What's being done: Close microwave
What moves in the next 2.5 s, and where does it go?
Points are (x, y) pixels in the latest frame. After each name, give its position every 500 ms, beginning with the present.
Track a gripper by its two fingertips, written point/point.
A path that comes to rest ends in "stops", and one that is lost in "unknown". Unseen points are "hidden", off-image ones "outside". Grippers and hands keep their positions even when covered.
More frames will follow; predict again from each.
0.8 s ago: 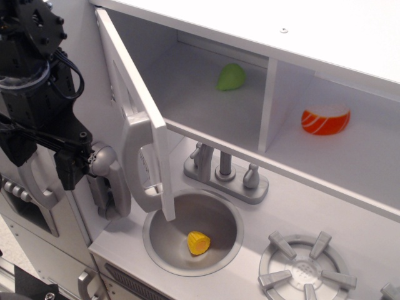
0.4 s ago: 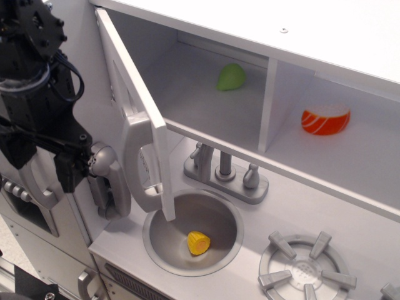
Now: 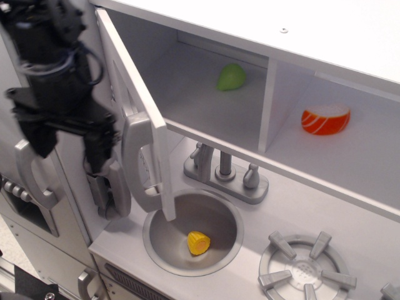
white microwave door with grey handle: (134, 114) (153, 105) (169, 95) (179, 86) (181, 83) (182, 82)
black robot gripper: (44, 157)/(97, 172) (85, 147)/(138, 162) (126, 142)/(177, 155) (151, 133)/(203, 144) (149, 132)/(199, 143) (141, 135)/(192, 145)

